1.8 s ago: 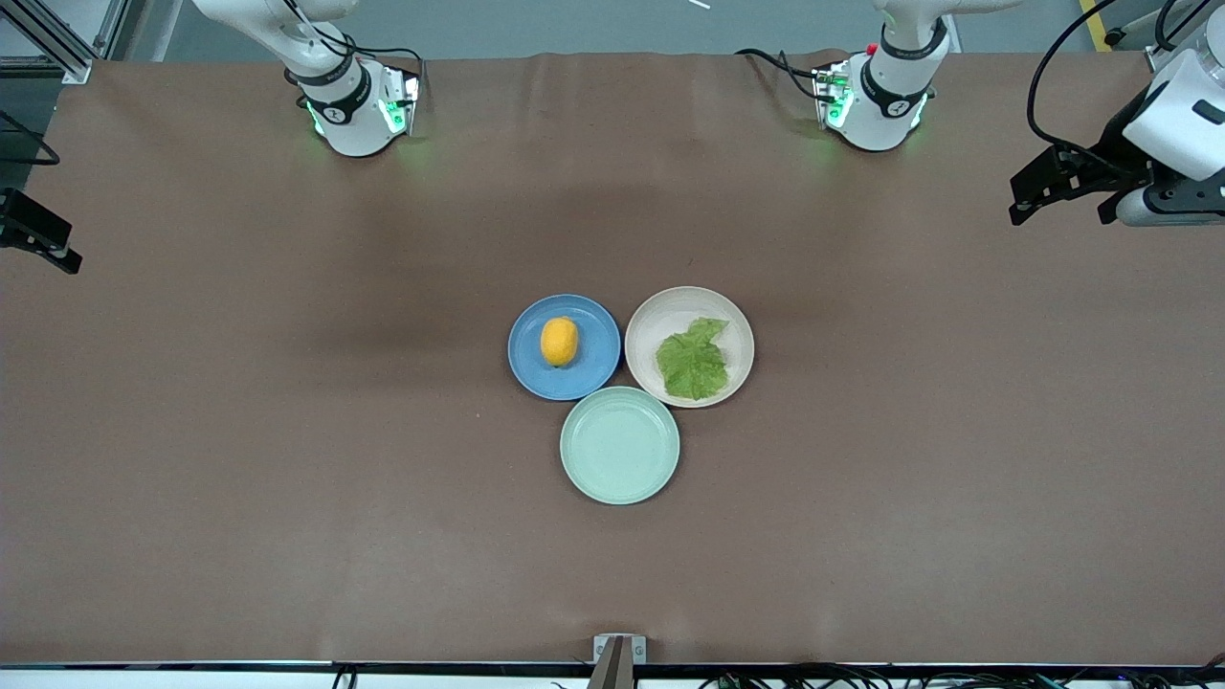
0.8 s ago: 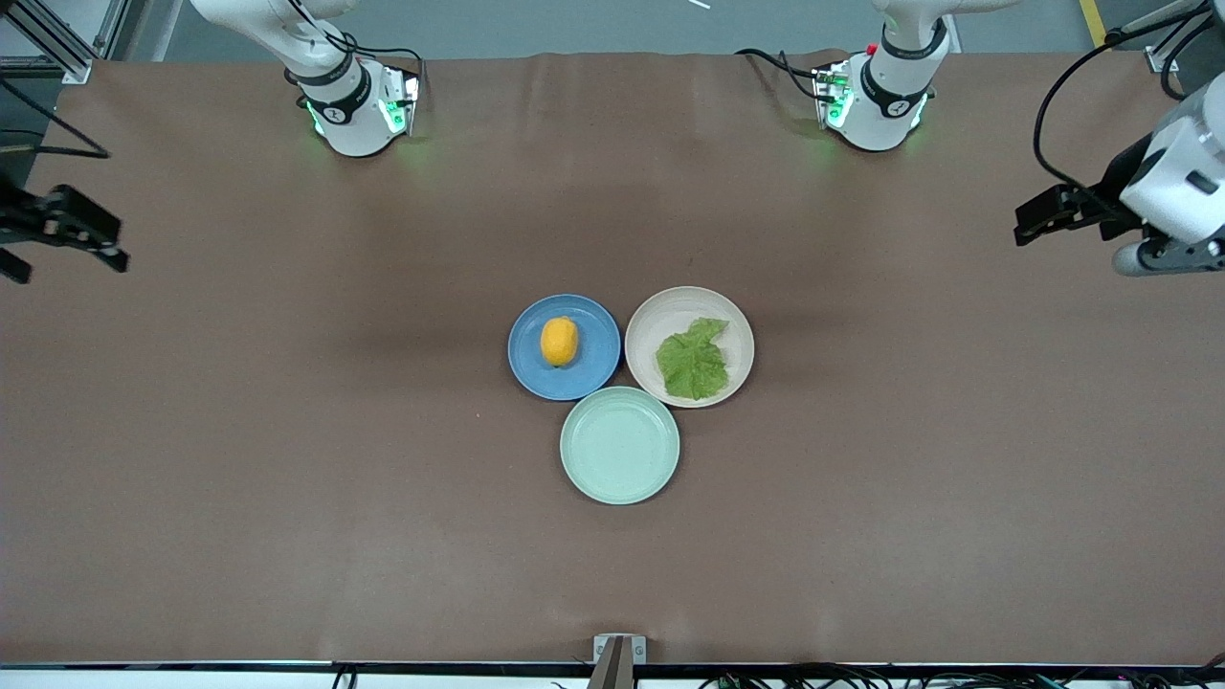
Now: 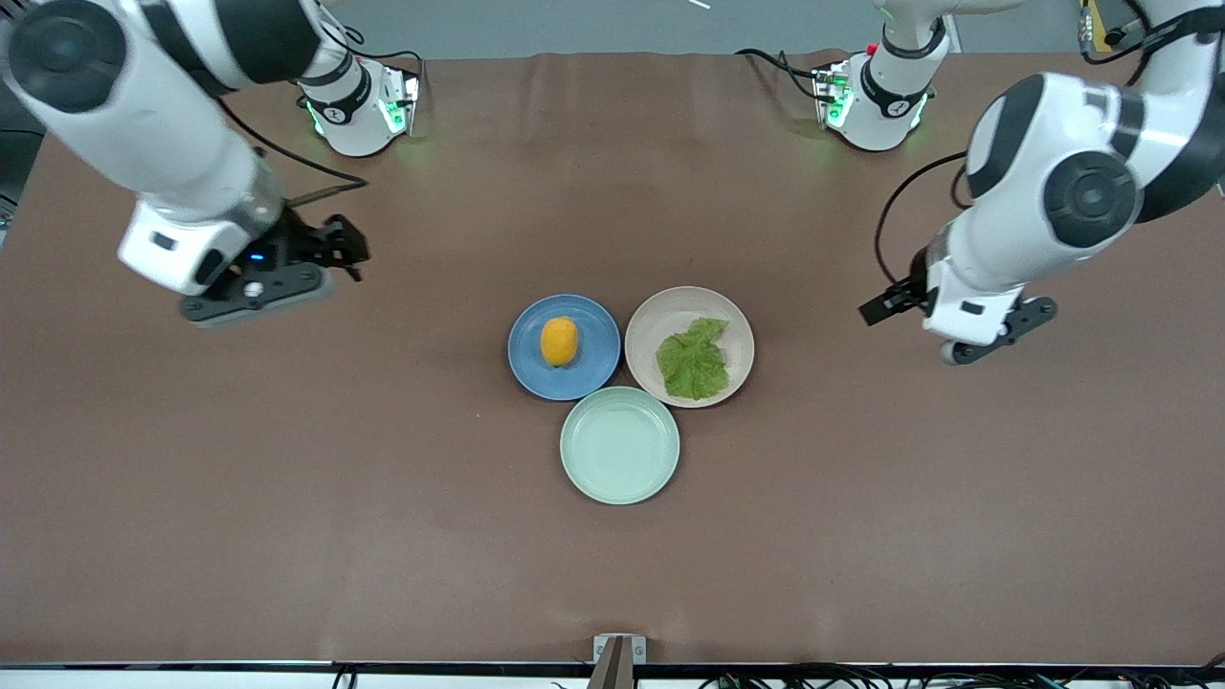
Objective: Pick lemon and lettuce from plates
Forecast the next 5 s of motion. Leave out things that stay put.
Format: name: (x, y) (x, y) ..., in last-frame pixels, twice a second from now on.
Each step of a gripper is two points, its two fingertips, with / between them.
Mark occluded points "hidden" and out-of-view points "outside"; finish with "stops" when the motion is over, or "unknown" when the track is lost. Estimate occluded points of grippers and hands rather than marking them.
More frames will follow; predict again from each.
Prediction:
yellow lemon: (559, 341) (559, 341) (559, 341) (559, 342) (559, 343) (559, 343) (554, 341) (457, 344) (312, 363) (239, 385) (242, 386)
green lettuce leaf: (693, 360) (693, 360) (693, 360) (693, 360) (691, 362) (689, 364) (704, 362) (773, 376) (850, 394) (884, 403) (888, 407)
robot's left gripper: (871, 314)/(926, 283) (789, 341)/(824, 297) (725, 359)/(739, 312) (714, 371)/(716, 331) (705, 370)/(707, 340) (703, 358)/(704, 355) (716, 358)/(717, 355) (776, 363)/(777, 360) (896, 394)/(898, 391) (899, 402)/(901, 400) (923, 435)/(936, 404)
robot's right gripper: (283, 296)/(358, 275) (439, 321)/(501, 303) (510, 314)/(564, 309) (520, 328)/(570, 325) (527, 333)/(576, 333) (538, 336)/(578, 336) (545, 338)/(576, 338) (466, 314)/(501, 316) (284, 349)/(322, 348) (213, 376)/(248, 374) (231, 370)/(263, 370)

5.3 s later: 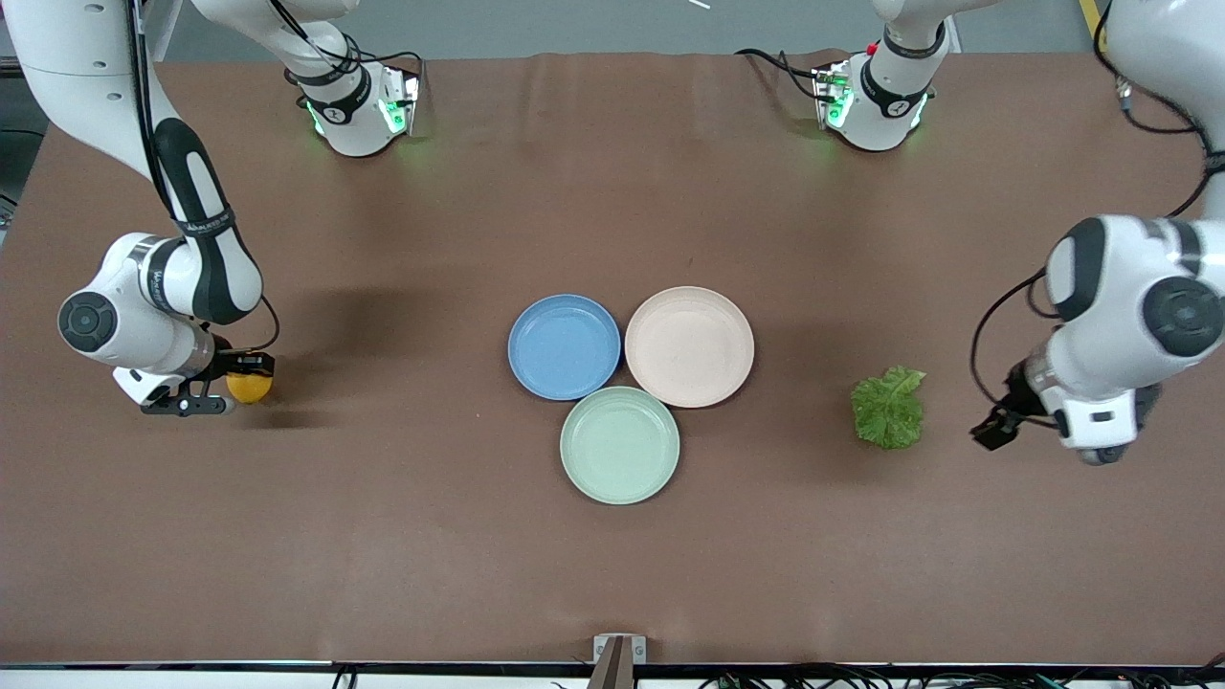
robot's left gripper: (979, 434)/(1008, 389) (1046, 378)/(1106, 341) (1050, 326)/(1133, 310) (1049, 256)/(1131, 243) (1035, 236)/(1115, 225) (1028, 231)/(1107, 223) (1030, 230)/(1110, 223) (1036, 231)/(1116, 223) (1041, 231)/(1120, 223) stops
robot's right gripper: (234, 371)/(266, 371) (234, 373)/(267, 373) (215, 371)/(265, 371) (141, 323)/(203, 318) (105, 290)/(175, 283) (41, 273)/(122, 265) stops

